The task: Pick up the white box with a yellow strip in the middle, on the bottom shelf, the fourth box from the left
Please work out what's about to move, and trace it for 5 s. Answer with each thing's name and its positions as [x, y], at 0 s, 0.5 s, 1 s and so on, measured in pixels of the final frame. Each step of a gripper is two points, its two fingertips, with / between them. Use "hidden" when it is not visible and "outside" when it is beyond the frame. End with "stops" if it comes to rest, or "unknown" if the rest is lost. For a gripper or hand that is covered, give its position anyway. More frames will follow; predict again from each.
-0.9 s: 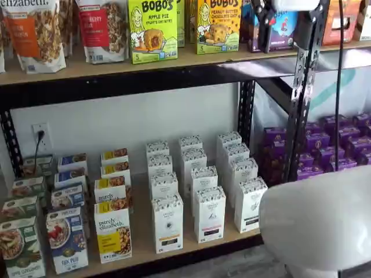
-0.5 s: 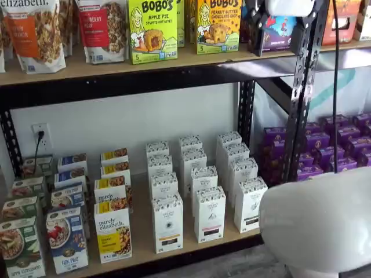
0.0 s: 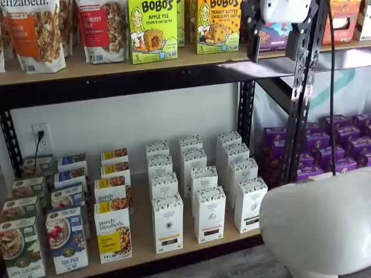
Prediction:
gripper: [253, 56]/[289, 55] [245, 72]/[279, 70] [236, 93]/[269, 89] [219, 109]/[251, 105] [204, 128]/[234, 125] [196, 149]/[224, 146] [191, 173]/[217, 168] [186, 183]/[211, 179] [183, 188]/[207, 183] [181, 192]/[205, 187] [175, 196]/[198, 192]

